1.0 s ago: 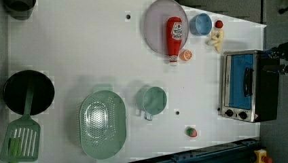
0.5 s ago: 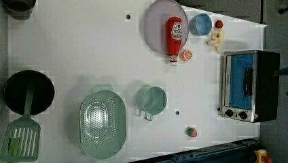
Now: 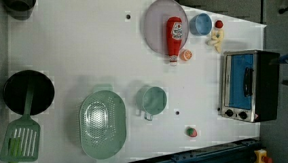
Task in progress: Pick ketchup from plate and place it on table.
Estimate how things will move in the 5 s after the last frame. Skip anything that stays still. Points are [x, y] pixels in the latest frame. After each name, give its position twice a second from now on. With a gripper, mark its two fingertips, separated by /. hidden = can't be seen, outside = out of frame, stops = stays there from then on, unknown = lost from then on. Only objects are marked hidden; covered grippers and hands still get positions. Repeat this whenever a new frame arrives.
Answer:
red plush ketchup bottle: [174, 40] [174, 40] [174, 40] [174, 40] [174, 40] [173, 38] [180, 33] [204, 36] [243, 48] [228, 73] [206, 89]
black robot gripper with blue fingertips: [276, 61]/[282, 82] [239, 53]/[248, 68] [201, 45]/[214, 54] [173, 38]/[188, 43] [165, 40]/[180, 42] [165, 39]/[178, 40] [172, 33]/[185, 35] [195, 35]/[209, 36] [233, 46]/[246, 46] [219, 70]/[232, 71] [199, 86]/[211, 88]

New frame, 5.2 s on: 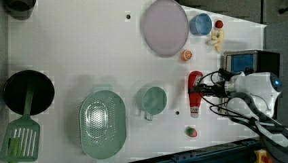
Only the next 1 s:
red plush ketchup bottle: [195, 93] [190, 95] [186, 96]
black robot gripper with blue fingertips: [188, 90]/[200, 92] [200, 85]/[213, 90] [209, 81]/[224, 89]

